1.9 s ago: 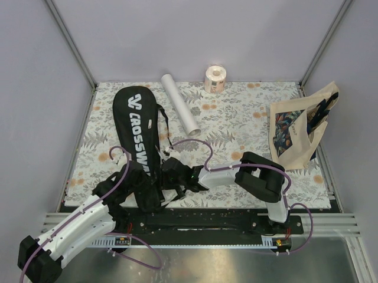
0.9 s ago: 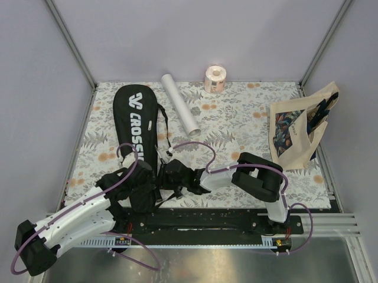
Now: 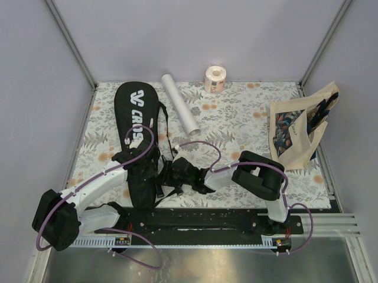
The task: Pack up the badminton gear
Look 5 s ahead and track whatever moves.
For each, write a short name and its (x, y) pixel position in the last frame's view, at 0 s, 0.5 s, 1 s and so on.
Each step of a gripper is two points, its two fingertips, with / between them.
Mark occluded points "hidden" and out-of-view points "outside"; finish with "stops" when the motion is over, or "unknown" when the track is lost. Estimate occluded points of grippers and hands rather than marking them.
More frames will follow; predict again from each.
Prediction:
robot's left gripper: (145, 176)/(153, 173) (152, 176)/(152, 176) (153, 177)/(153, 177) (152, 176)/(152, 176) (152, 176)/(152, 176) (153, 179)/(153, 179) (153, 178)/(153, 178) (154, 180)/(154, 180) (154, 180)/(154, 180) (157, 179)/(157, 179) (159, 178)/(159, 178)
robot's right gripper: (155, 180)/(159, 180) (157, 179)/(161, 179) (156, 180)/(160, 180) (152, 179)/(156, 180) (151, 178)/(156, 179) (149, 182)/(151, 182) (156, 179)/(163, 179) (167, 177)/(176, 175) (174, 182)/(182, 180) (167, 180)/(171, 180) (158, 183)/(162, 183)

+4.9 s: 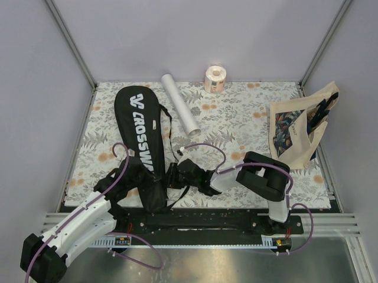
black Crossway racket bag: (142, 142) (143, 142) (144, 143) (144, 143) (143, 143) (142, 143) (142, 143) (142, 142) (157, 142) (166, 147) (164, 151)
robot's left gripper: (160, 178)/(160, 178) (159, 176)/(159, 176) (153, 180)/(157, 177) (133, 170)/(143, 163) (129, 183)/(138, 173) (130, 183)/(139, 173) (125, 172)/(135, 162) (123, 170)/(132, 159) (104, 120)/(112, 106) (115, 124)/(122, 110) (118, 116)/(126, 103)
robot's right gripper: (159, 182)/(163, 183) (160, 179)/(168, 181) (157, 177)/(167, 178) (154, 183)/(167, 182) (159, 187)/(160, 187) (157, 187)/(165, 185) (153, 161)/(165, 162) (155, 160)/(155, 160) (180, 147)/(180, 147) (202, 168)/(202, 168) (192, 159)/(192, 159)

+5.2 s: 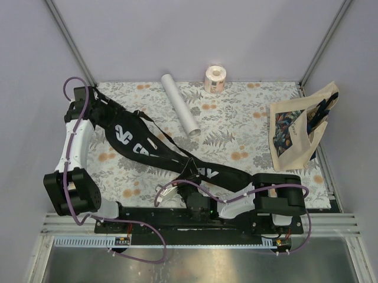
black Crossway racket bag: (164, 153) (164, 155) (162, 157) (163, 162) (167, 167) stops
robot's left gripper: (118, 122)/(124, 109) (110, 123)/(115, 108) (119, 124)/(120, 119) (118, 120)/(118, 120) (125, 121)/(125, 121) (127, 116)/(127, 116) stops
robot's right gripper: (190, 158)/(190, 158) (189, 160)/(189, 160) (188, 163)/(188, 163) (186, 171)/(191, 161) (166, 151)/(178, 135) (155, 143)/(164, 132) (147, 152)/(149, 149) (149, 168)/(157, 165) (148, 125)/(154, 124) (140, 125)/(145, 125) (136, 121)/(140, 121)

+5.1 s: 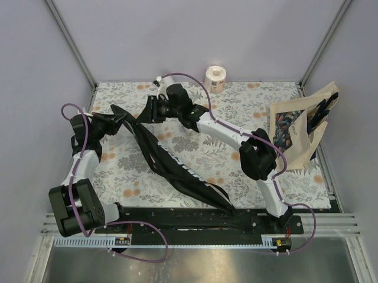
black Crossway racket bag: (169, 166) (169, 166) (169, 166) (169, 166) (171, 159) (170, 150) (161, 138) (164, 141) stops
robot's left gripper: (125, 114)/(125, 114) (125, 114)/(125, 114) (125, 114)/(125, 114) (125, 114)/(125, 114) (122, 115)/(122, 115) (116, 116)/(116, 116) (106, 122)/(106, 122) (101, 122)/(101, 122) (102, 122)/(102, 122) (105, 124)/(105, 124) (106, 126)/(106, 126)
robot's right gripper: (136, 122)/(140, 121) (135, 122)/(138, 122) (136, 123)/(139, 122) (138, 124)/(138, 124) (153, 133)/(153, 133) (194, 144)/(194, 144) (240, 143)/(240, 143) (237, 146)/(237, 146) (225, 145)/(232, 147) (222, 156)/(223, 156) (217, 149)/(219, 149)

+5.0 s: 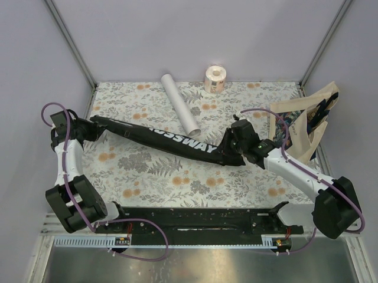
robot's left gripper: (105, 126)/(105, 126) (105, 126)/(105, 126) (103, 118)/(103, 118) (103, 115)/(103, 115) (104, 115)/(104, 115) stops
robot's right gripper: (217, 149)/(220, 150) (223, 158)/(229, 159) (210, 159)/(217, 154) (205, 150)/(209, 146) (209, 157)/(213, 153) (212, 156)/(216, 153) (215, 155)/(218, 152) (215, 159)/(218, 157) (213, 164)/(215, 162) (210, 167)/(212, 165) (211, 169)/(211, 169)

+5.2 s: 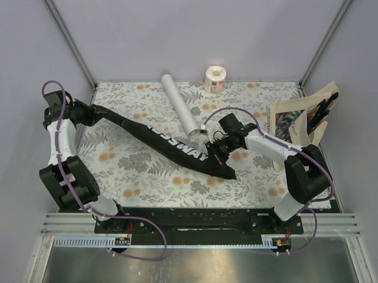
black Crossway racket bag: (165, 146) (164, 147) (163, 147) (163, 146) (162, 144) (157, 143) (148, 144) (144, 146) stops
robot's left gripper: (106, 113)/(106, 113) (104, 111)/(104, 111) (105, 112)/(105, 112) (105, 112)/(105, 112) (104, 111)/(104, 111) (104, 120)/(107, 112) (99, 127)/(106, 115) (146, 153)/(156, 146) (166, 167)/(174, 159) (170, 162)/(175, 156) (174, 163)/(176, 161)
robot's right gripper: (207, 169)/(207, 169) (199, 167)/(199, 167) (192, 165)/(192, 165) (193, 159)/(193, 159) (190, 155)/(190, 155) (190, 152)/(190, 152) (187, 155)/(187, 155) (186, 156)/(186, 156) (186, 158)/(186, 158) (185, 159)/(185, 159) (185, 162)/(185, 162)

